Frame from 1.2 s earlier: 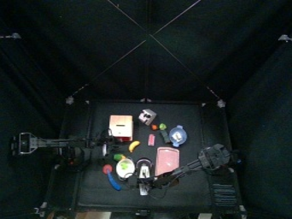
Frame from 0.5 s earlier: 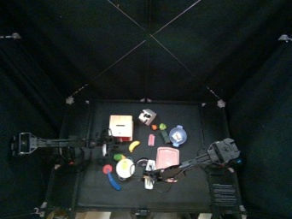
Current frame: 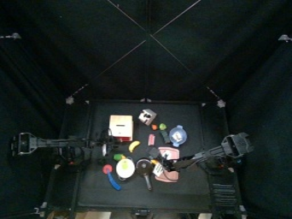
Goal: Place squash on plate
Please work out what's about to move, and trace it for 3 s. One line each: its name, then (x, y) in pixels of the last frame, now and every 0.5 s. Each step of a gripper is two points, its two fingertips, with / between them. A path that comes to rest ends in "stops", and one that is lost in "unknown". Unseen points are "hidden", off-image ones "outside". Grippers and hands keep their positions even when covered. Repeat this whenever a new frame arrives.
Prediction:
orange toy squash: (155, 162) (163, 157) (166, 157) (166, 157) hidden hidden hidden
right gripper: (155, 165)/(158, 160) (162, 159)/(166, 155) (165, 159)/(169, 155) (164, 160)/(169, 156) (163, 160)/(168, 157) (162, 161)/(168, 157) (161, 162)/(168, 157)

